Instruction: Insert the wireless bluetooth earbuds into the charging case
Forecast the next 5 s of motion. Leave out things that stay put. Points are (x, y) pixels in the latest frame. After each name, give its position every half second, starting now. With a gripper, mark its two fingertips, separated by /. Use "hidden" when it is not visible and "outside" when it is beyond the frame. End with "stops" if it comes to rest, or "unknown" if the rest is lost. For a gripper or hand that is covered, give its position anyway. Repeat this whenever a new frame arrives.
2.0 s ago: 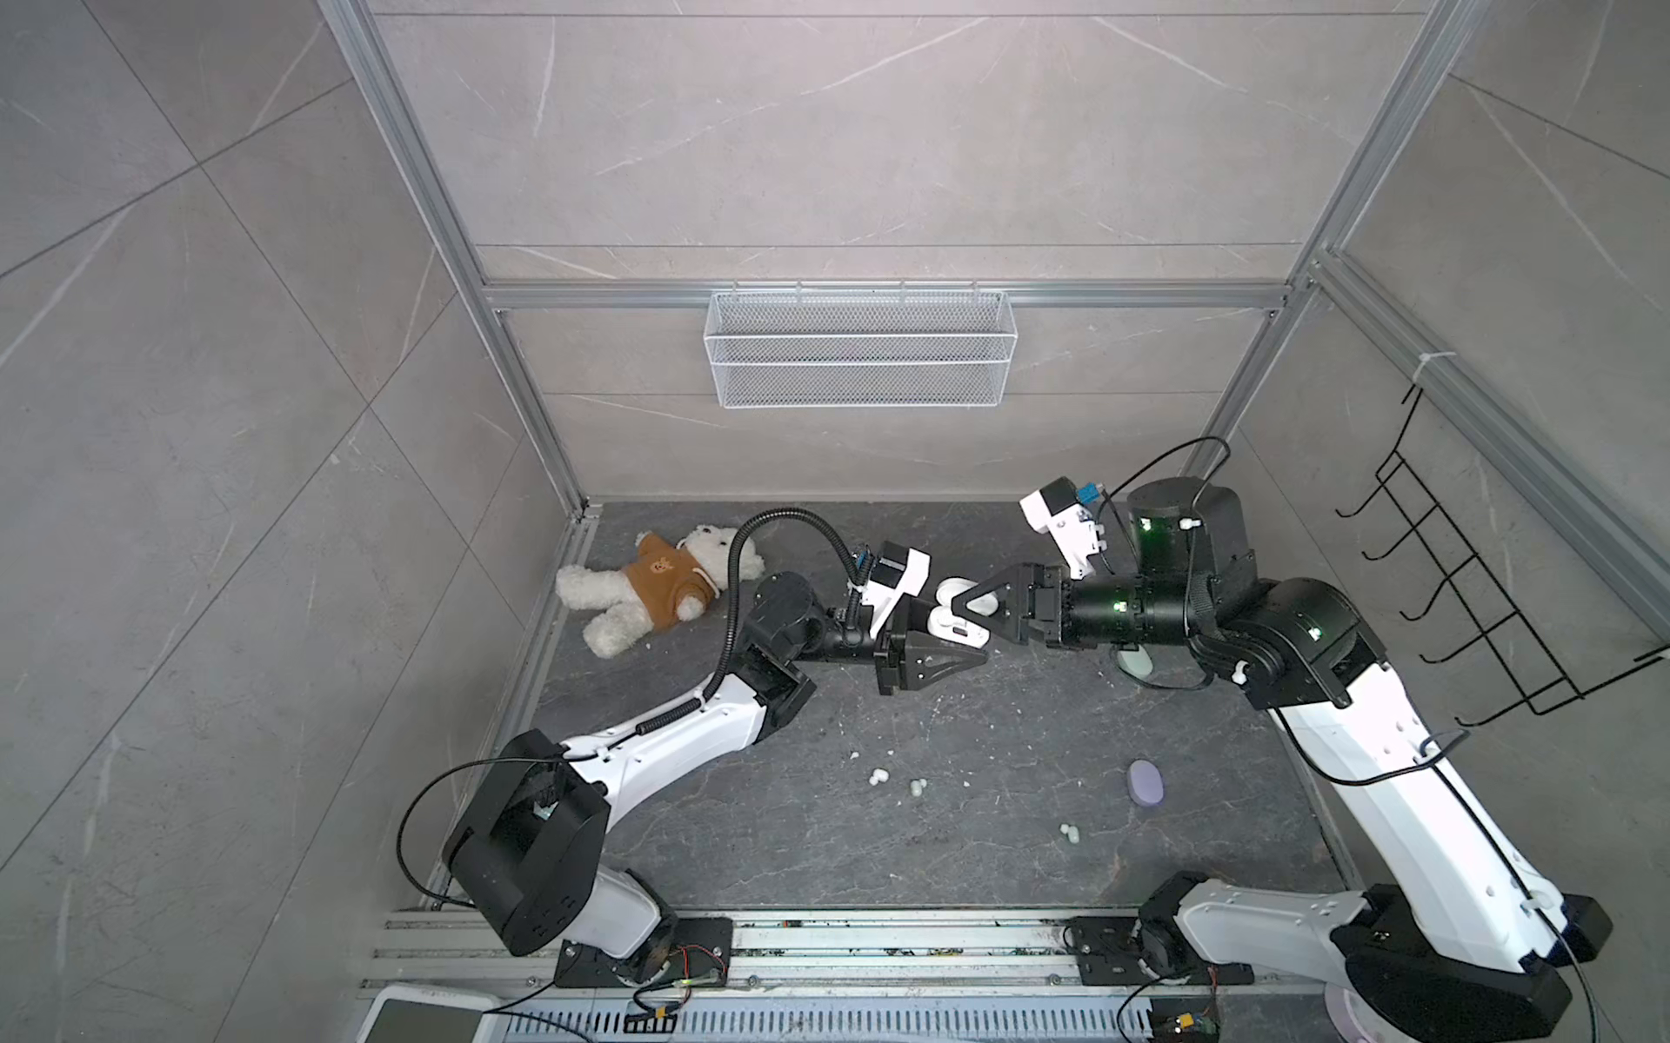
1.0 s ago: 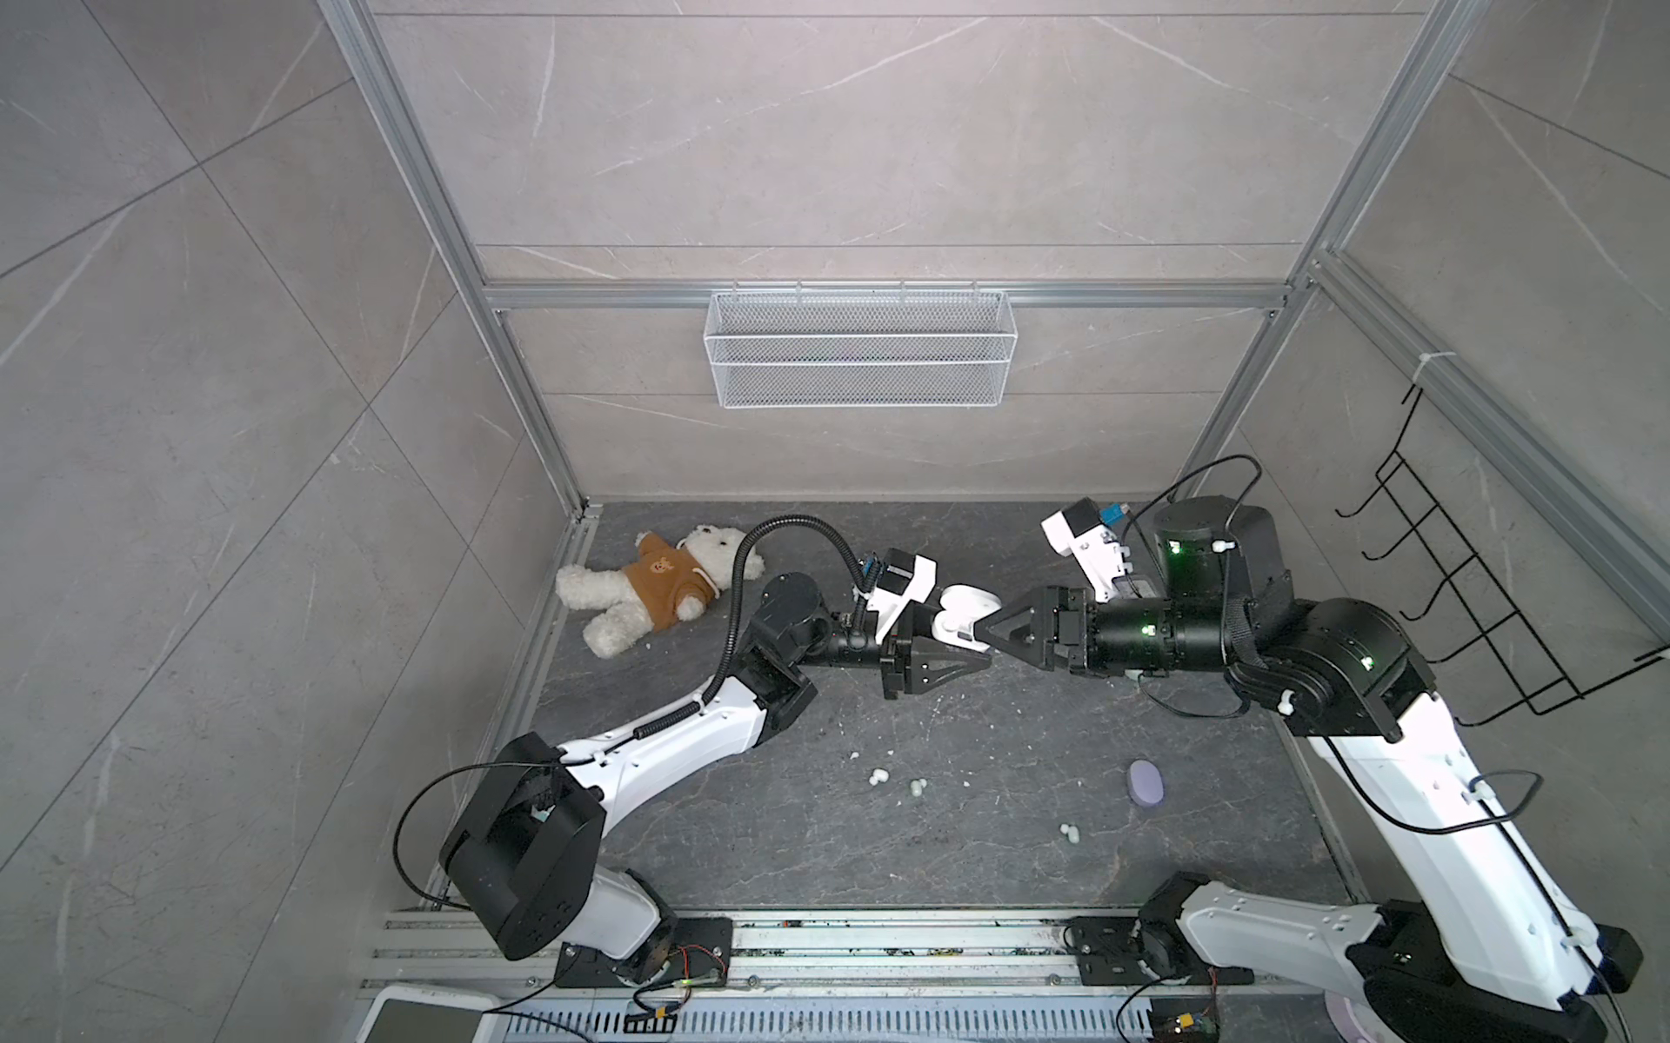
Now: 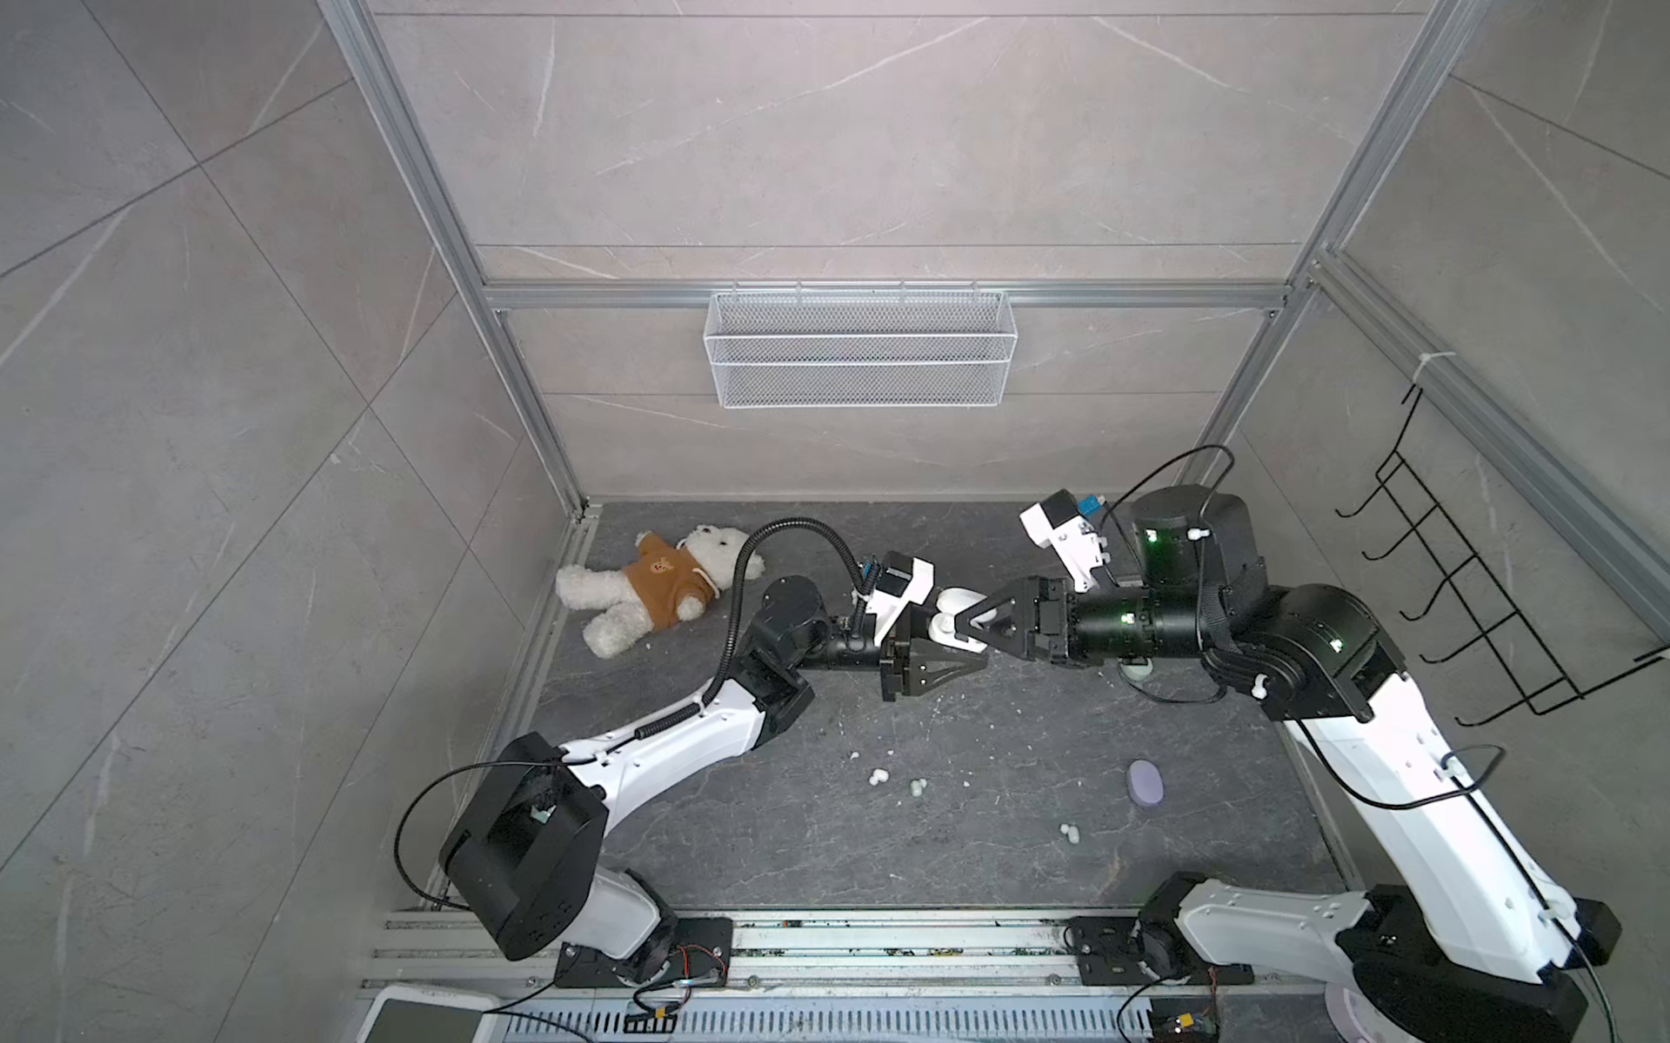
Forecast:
white charging case: (958, 621) (899, 627) (865, 652) (853, 661) (851, 662) (851, 662) (850, 662) (846, 666) (840, 671) stops
left gripper: (989, 662)/(978, 615) (928, 667)/(920, 625) (890, 695)/(883, 652) (874, 707)/(868, 663) (872, 709)/(866, 665) (872, 709)/(866, 665) (871, 709)/(866, 665) (865, 713)/(862, 669) (857, 719)/(855, 674) stops
right gripper: (955, 615)/(955, 623) (960, 682)/(962, 691) (913, 747)/(924, 759) (877, 763)/(898, 791) (869, 767)/(896, 805) (865, 761)/(894, 801) (864, 751)/(887, 787) (869, 741)/(880, 763) (861, 746)/(882, 764) stops

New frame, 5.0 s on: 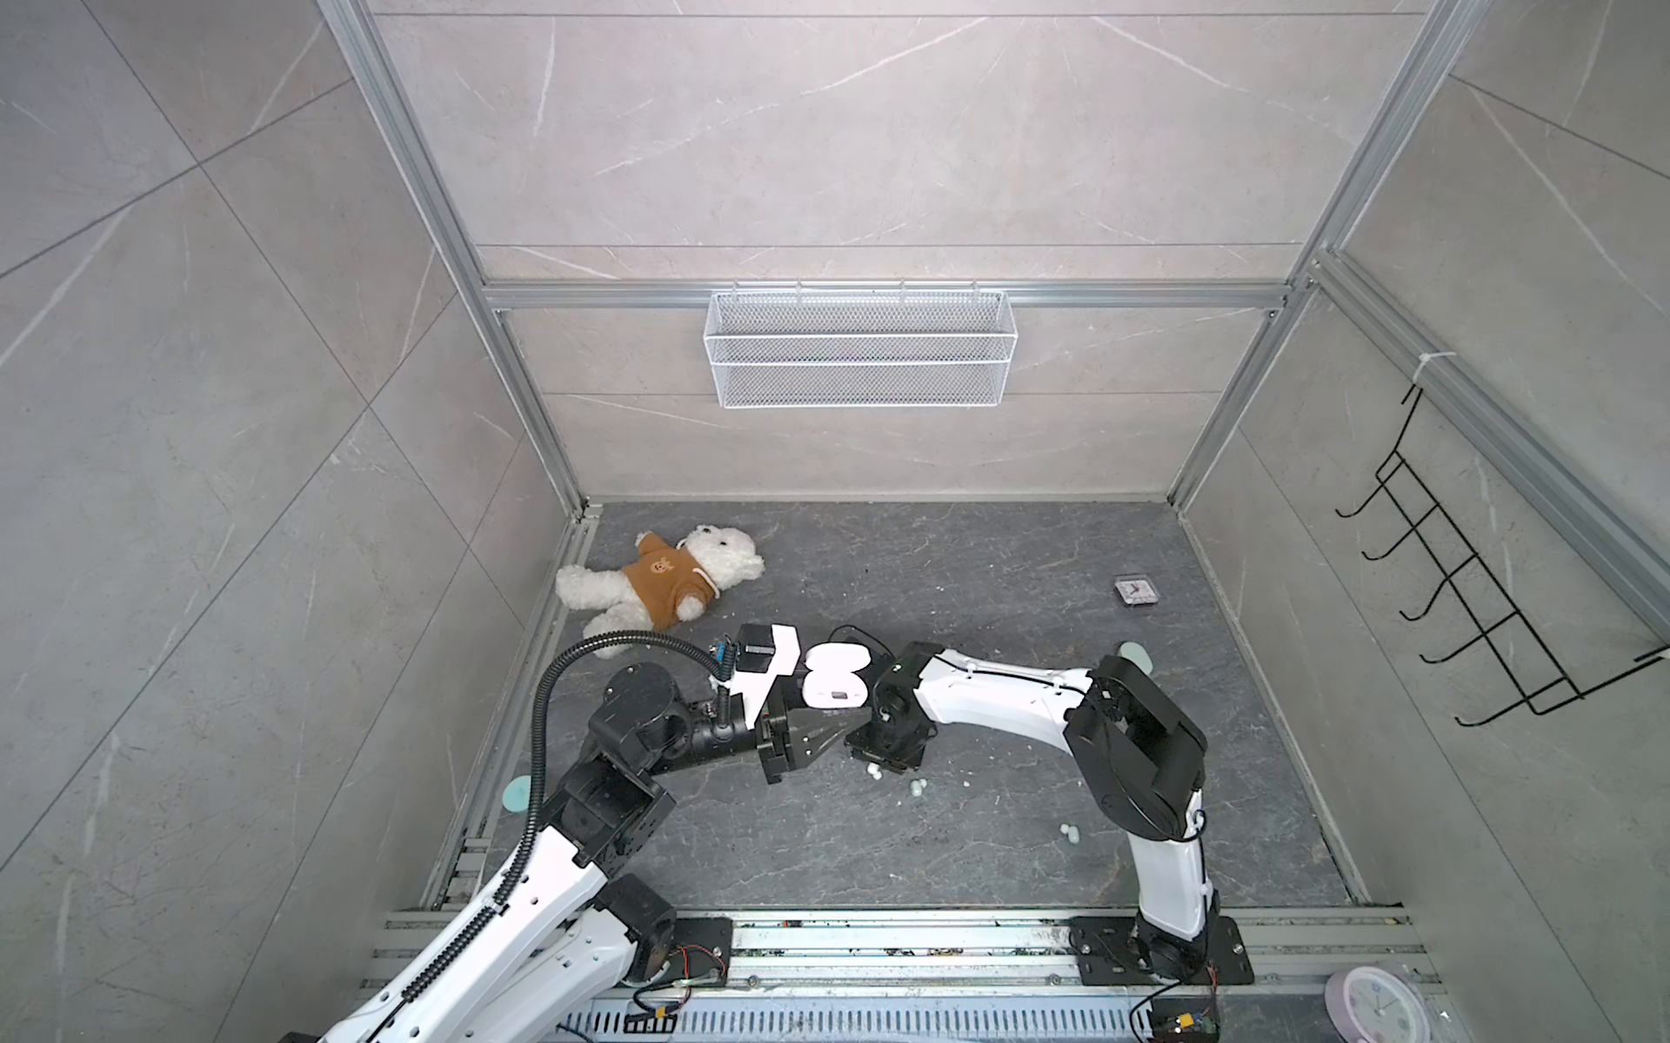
white charging case: (835, 675) (835, 675) (841, 674) (849, 669) (880, 642) (911, 613) (926, 602) (936, 597) stops
white earbud: (874, 769) (874, 769) (888, 762) (905, 751) (941, 712) (978, 673) (981, 608) (955, 598) (937, 595) stops
left gripper: (851, 725)/(848, 678) (851, 725)/(848, 678) (858, 722)/(855, 677) (869, 715)/(866, 671) (904, 683)/(898, 641) (937, 652)/(929, 610) (952, 639)/(945, 600) (962, 632)/(954, 593) stops
right gripper: (853, 754)/(882, 769) (859, 759)/(879, 769) (877, 752)/(895, 762) (897, 741)/(913, 752) (935, 701)/(948, 714) (976, 662)/(984, 675) (978, 597)/(986, 610) (951, 586)/(957, 599) (931, 581)/(937, 594) stops

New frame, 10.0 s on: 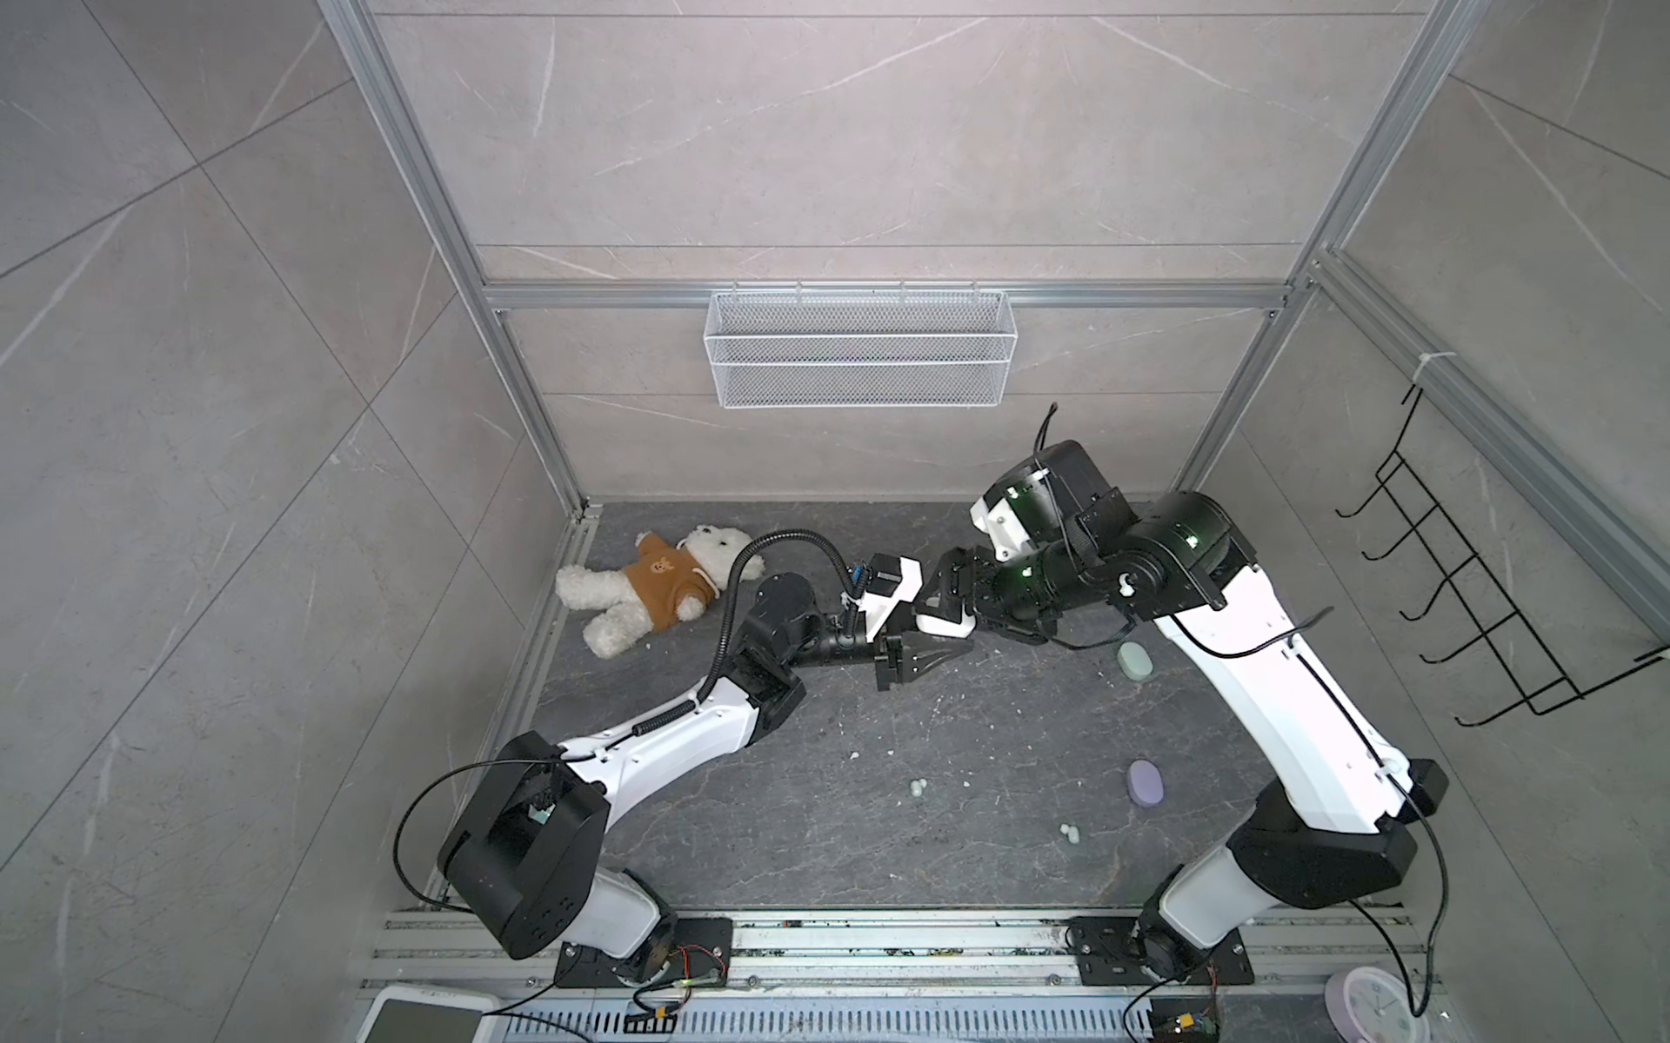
white charging case: (947, 618) (947, 621) (950, 624) (995, 644) (1070, 680) (1085, 695) stops
left gripper: (971, 647)/(963, 602) (973, 652)/(963, 605) (975, 658)/(960, 598) (967, 676)/(944, 610) (942, 696)/(908, 638) (918, 691)/(878, 644) stops
right gripper: (924, 597)/(950, 623) (924, 602)/(952, 626) (927, 607)/(957, 631) (973, 630)/(1006, 652) (1048, 668)/(1086, 690) (1062, 682)/(1103, 706) (1059, 669)/(1124, 710) (1084, 649)/(1150, 706) (1117, 635)/(1161, 695) (1119, 632)/(1157, 687) (1119, 635)/(1150, 680)

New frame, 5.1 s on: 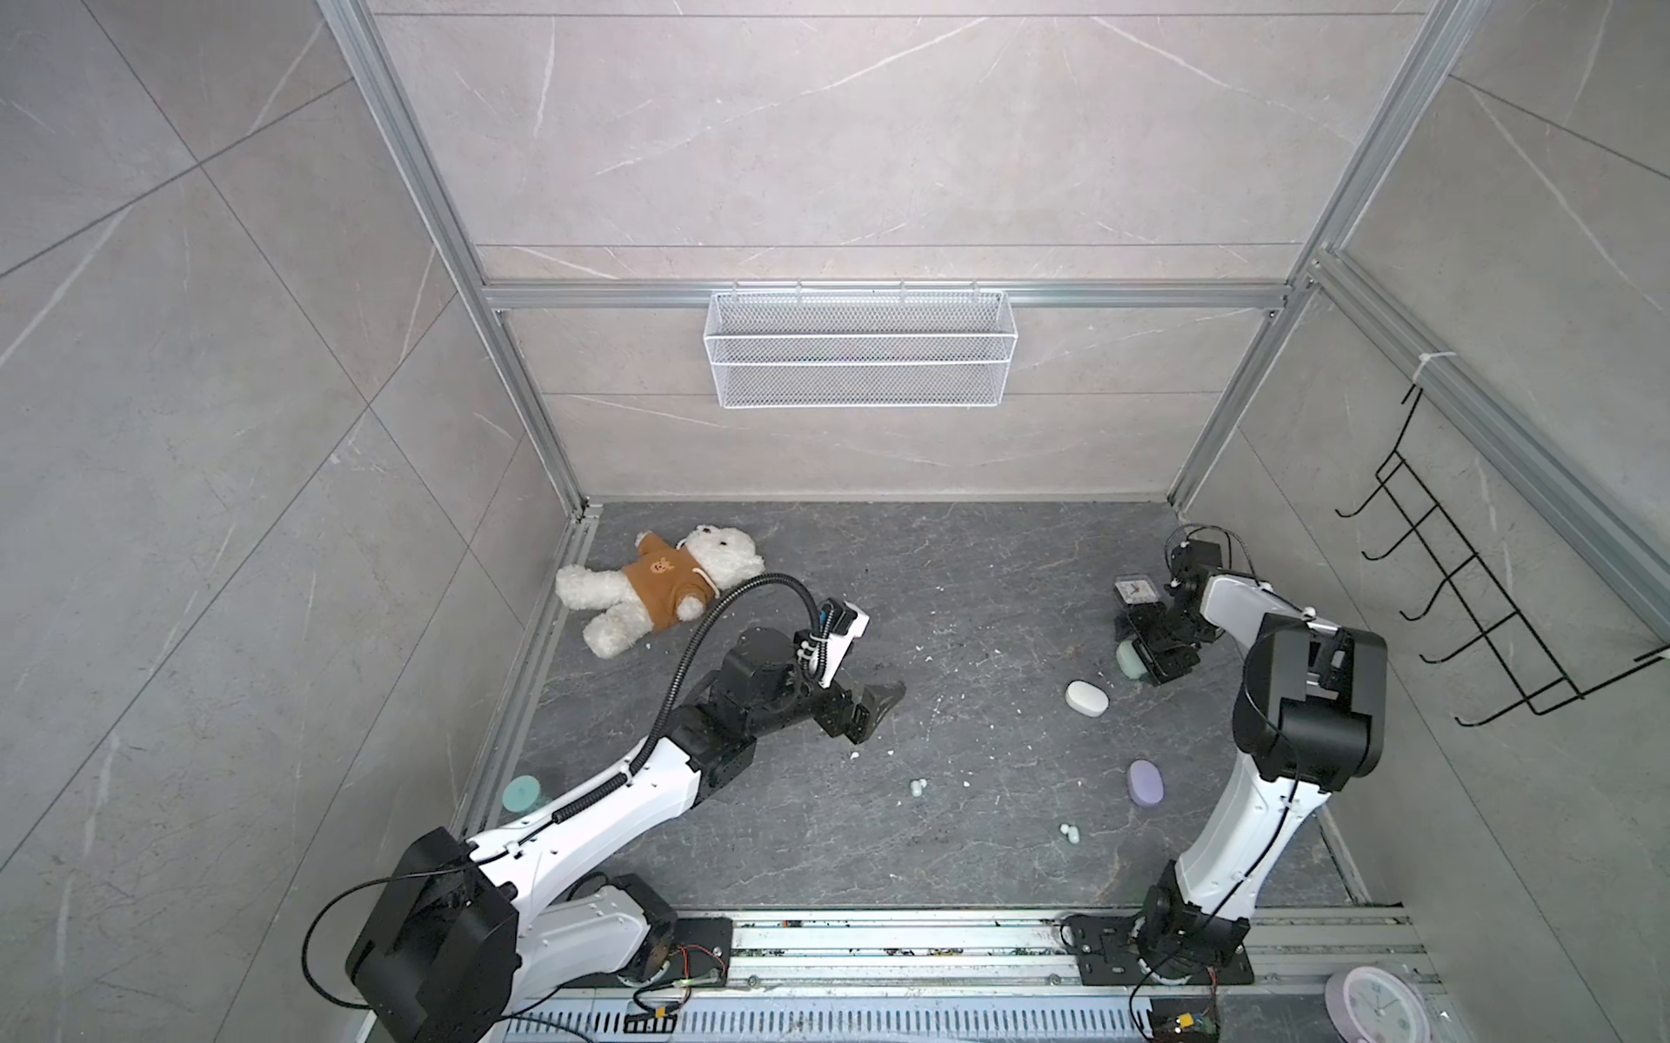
mint green charging case: (1132, 660) (1130, 664) (1119, 671) (1073, 683) (1001, 682) (961, 684) (951, 684) (948, 684) (942, 688) stops
left gripper: (905, 686)/(872, 644) (905, 686)/(872, 644) (914, 692)/(878, 642) (943, 702)/(913, 644) (957, 721)/(941, 653) (962, 726)/(951, 660) (963, 718)/(954, 668) (962, 714)/(955, 673) (958, 722)/(952, 675) stops
right gripper: (1119, 636)/(1148, 678) (1117, 641)/(1146, 684) (1106, 650)/(1137, 692) (1052, 664)/(1091, 702) (976, 668)/(1020, 693) (935, 672)/(981, 690) (925, 674)/(973, 690) (922, 674)/(972, 689) (916, 678)/(965, 691) stops

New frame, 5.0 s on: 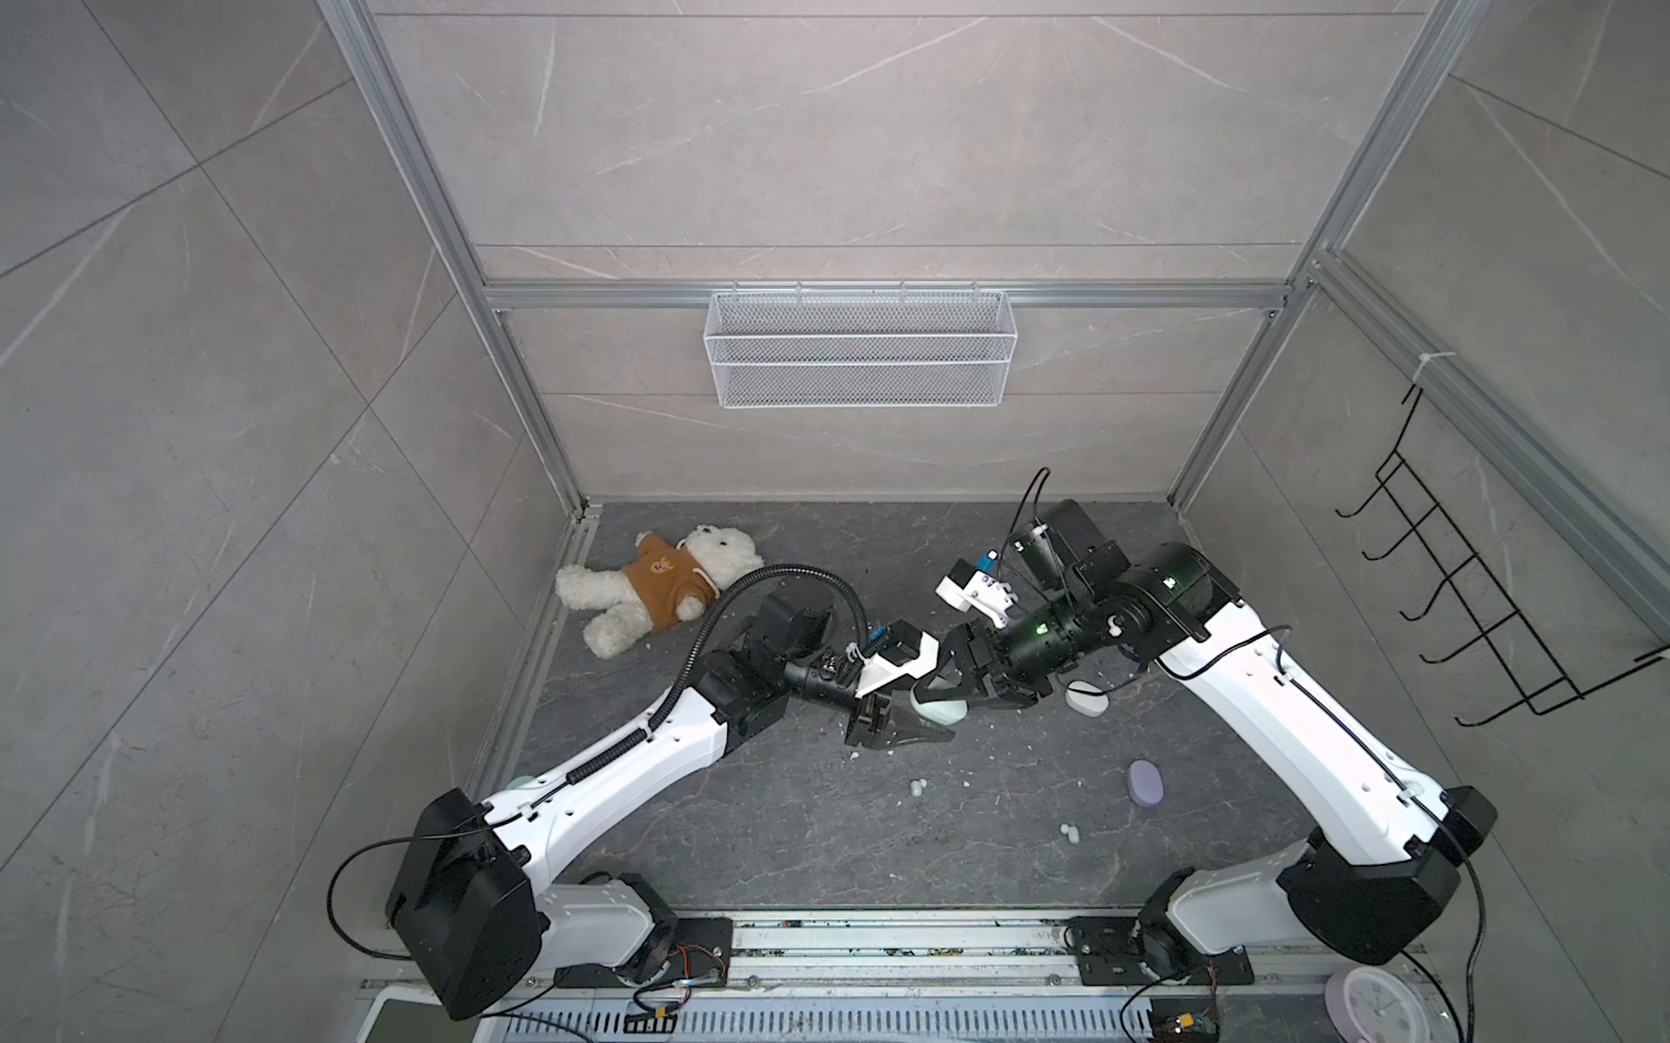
right gripper: (916, 688)/(965, 701) (918, 691)/(965, 704) (918, 691)/(965, 702) (918, 689)/(965, 701) (918, 688)/(965, 699) (918, 685)/(965, 698) (918, 683)/(965, 696) (921, 682)/(968, 696) (926, 681)/(973, 696) (953, 683)/(956, 698) (947, 694)/(951, 708)

